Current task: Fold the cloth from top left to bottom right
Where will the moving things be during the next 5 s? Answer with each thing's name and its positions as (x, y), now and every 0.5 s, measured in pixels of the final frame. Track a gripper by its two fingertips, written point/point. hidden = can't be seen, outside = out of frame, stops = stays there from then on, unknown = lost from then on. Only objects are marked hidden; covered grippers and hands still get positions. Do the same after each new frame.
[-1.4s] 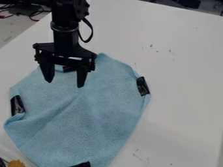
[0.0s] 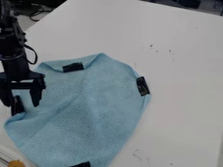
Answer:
light blue cloth: (76, 111) (76, 111) (76, 111) (76, 111) (76, 111) (76, 111) (76, 111) (76, 111) (74, 111) (69, 110) (62, 105)
black robot gripper: (8, 107)/(36, 106) (12, 111)/(28, 111) (12, 111)/(21, 111) (8, 104)/(16, 104) (4, 97)/(10, 97) outside outside (1, 102)/(19, 102) (3, 110)/(18, 110) (3, 107)/(12, 109) (0, 85)/(7, 87)

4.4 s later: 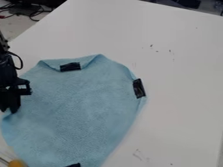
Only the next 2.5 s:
light blue cloth: (70, 111) (63, 106) (63, 104) (70, 105) (78, 106) (86, 106)
black robot gripper: (3, 112)/(14, 113) (1, 89)/(8, 91) (22, 74)/(30, 75) (42, 73)/(56, 76) (61, 72)/(81, 76) (81, 72)/(106, 77)

